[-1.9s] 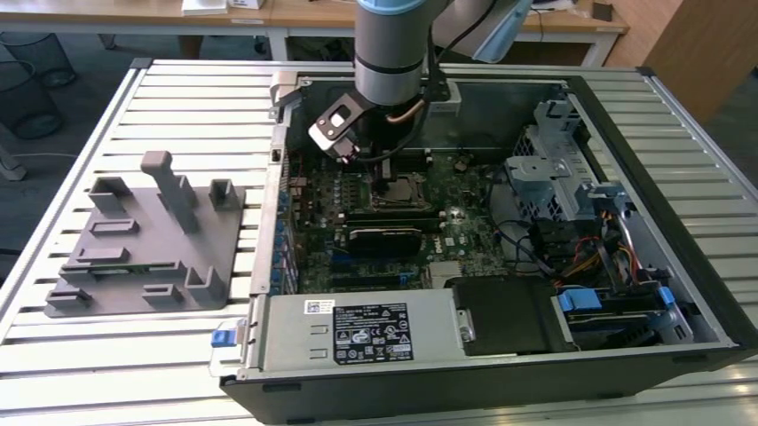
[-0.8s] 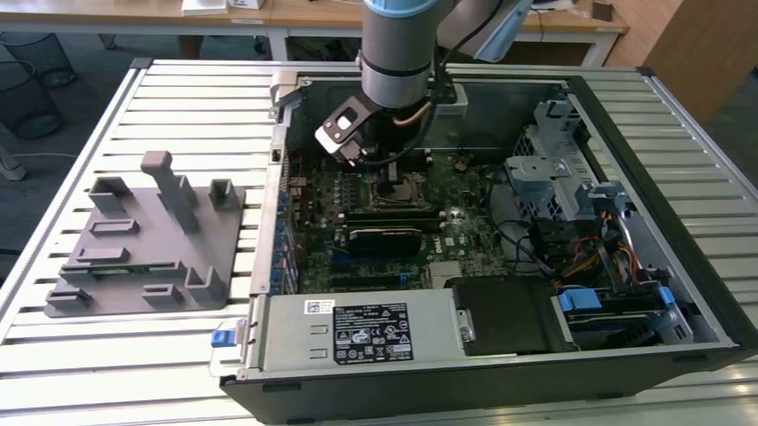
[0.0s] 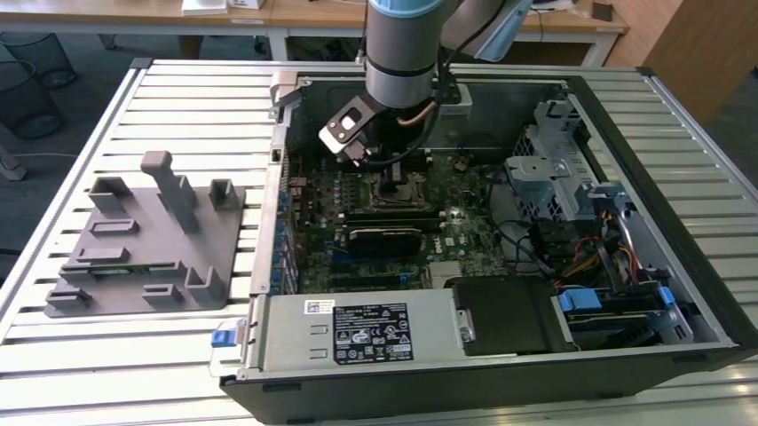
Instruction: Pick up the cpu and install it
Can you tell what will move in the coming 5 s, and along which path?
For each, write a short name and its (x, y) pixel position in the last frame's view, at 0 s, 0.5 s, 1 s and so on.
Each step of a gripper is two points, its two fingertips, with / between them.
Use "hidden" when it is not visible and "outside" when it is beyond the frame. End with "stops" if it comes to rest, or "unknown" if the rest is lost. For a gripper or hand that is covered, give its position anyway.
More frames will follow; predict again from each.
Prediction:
gripper: (387, 197)/(387, 196) (388, 197)/(388, 196) (389, 197)/(389, 197) (389, 196)/(389, 196) (389, 193)/(389, 192) (390, 188)/(390, 188) (390, 183)/(390, 183) (391, 178)/(391, 178) (392, 172)/(391, 171) (392, 165)/(392, 165) (393, 158)/(393, 158)

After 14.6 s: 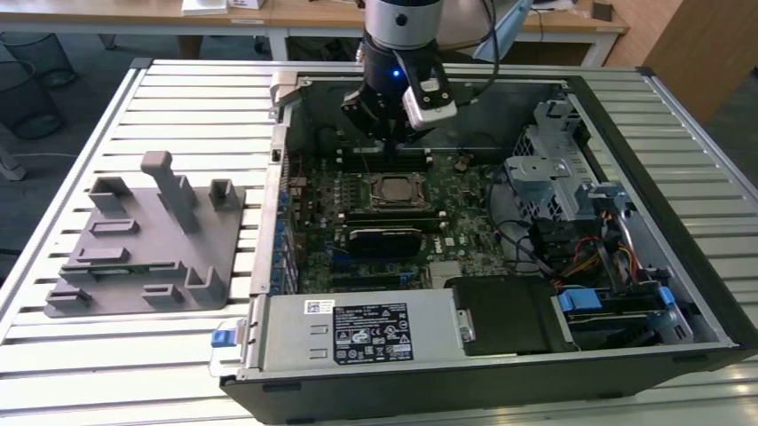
gripper: (388, 166)/(388, 166) (388, 167)/(387, 167) (383, 168)/(382, 168) (373, 169)/(373, 169) (372, 169)/(371, 169) (370, 169)/(370, 169) (368, 169)/(368, 169) (365, 169)/(365, 169) (359, 168)/(359, 168) (355, 167)/(354, 167) (351, 165)/(351, 165)

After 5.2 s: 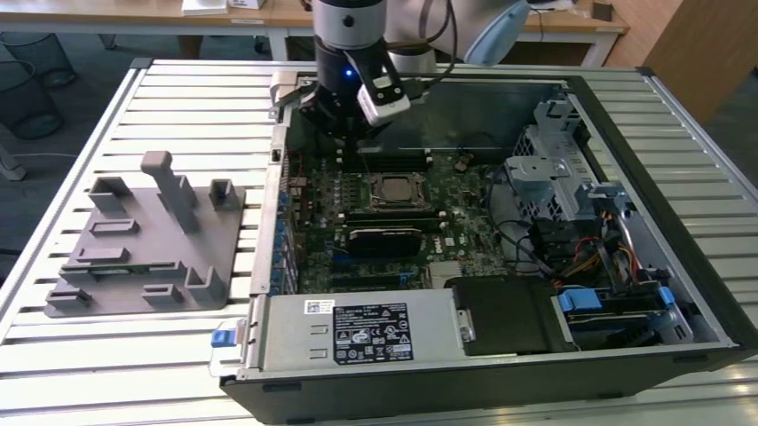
thin metal CPU socket lever: (365, 164) (365, 164) (365, 164) (365, 164) (365, 164) (367, 163) (372, 161) (385, 164) stops
gripper: (350, 164)/(349, 164) (348, 161)/(348, 161) (348, 157)/(348, 157) (349, 155)/(348, 155) (350, 155)/(350, 155) (359, 154)/(359, 154) (364, 155)/(364, 155) (371, 155)/(370, 155) stops

